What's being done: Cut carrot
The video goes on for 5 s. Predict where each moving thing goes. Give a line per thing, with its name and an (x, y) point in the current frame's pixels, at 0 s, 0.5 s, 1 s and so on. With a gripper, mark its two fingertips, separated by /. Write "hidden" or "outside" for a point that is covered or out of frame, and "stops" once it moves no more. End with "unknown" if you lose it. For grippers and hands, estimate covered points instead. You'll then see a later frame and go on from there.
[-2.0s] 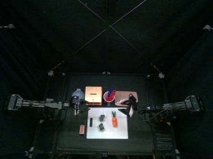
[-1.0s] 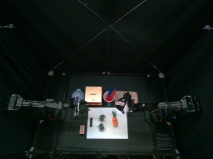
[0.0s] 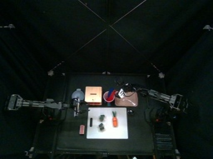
red plastic knife: (111, 96) (111, 96) (112, 96) (112, 96) (114, 98) (115, 106) (114, 111) stops
robot's left gripper: (89, 104)/(89, 111) (89, 104)/(88, 112) (89, 104)/(88, 112) (89, 104)/(88, 112) (89, 102)/(89, 110) (93, 102)/(93, 110) (102, 105)/(101, 113) (104, 108)/(103, 116) (105, 111)/(104, 119) (106, 111)/(105, 118) (105, 113)/(105, 116)
robot's right gripper: (115, 96)/(119, 92) (111, 96)/(114, 92) (112, 95)/(113, 93) (113, 93)/(114, 92) (118, 97)/(119, 95) (121, 106)/(121, 105) (119, 112)/(119, 110) stops

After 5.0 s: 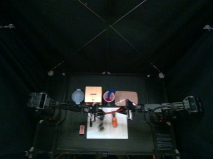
red plastic knife: (113, 112) (112, 115) (113, 116) (114, 118) (115, 120) (115, 120) (115, 120) (115, 120) stops
toy carrot orange end: (114, 124) (114, 124) (114, 124) (114, 124) (114, 124) (114, 124) (114, 124) (115, 124) (116, 124) (118, 124) (119, 124)
robot's left gripper: (105, 113)/(105, 116) (105, 114)/(104, 116) (106, 118)/(106, 120) (109, 122)/(108, 124) (109, 122)/(109, 124) (109, 122)/(109, 124) (109, 122)/(109, 124) stops
robot's right gripper: (118, 112)/(118, 110) (120, 116)/(120, 115) (122, 121)/(122, 120) (124, 123)/(124, 122) (124, 120)/(124, 120) (124, 120)/(124, 120) (124, 120)/(124, 120) (123, 121)/(123, 120) (122, 121)/(122, 121) stops

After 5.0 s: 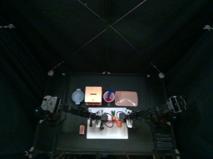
red plastic knife: (113, 121) (114, 121) (116, 119) (118, 117) (120, 116) (124, 116) (130, 118) (131, 118) (129, 119) (127, 120) (127, 121)
robot's left gripper: (108, 122)/(107, 124) (108, 122)/(108, 124) (109, 120)/(108, 122) (110, 115)/(109, 117) (111, 112)/(110, 117) (111, 112)/(110, 117) (110, 112)/(110, 117) (109, 112)/(108, 117) (107, 112)/(106, 117) (106, 111)/(105, 116) (102, 110)/(101, 116)
robot's right gripper: (122, 122)/(122, 122) (122, 122)/(122, 122) (123, 120)/(123, 120) (124, 113)/(124, 113) (126, 116)/(126, 115) (129, 120)/(129, 120) (136, 119)/(136, 119) (135, 119)/(136, 119) (132, 123)/(136, 122) (130, 127)/(135, 125) (127, 122)/(131, 117)

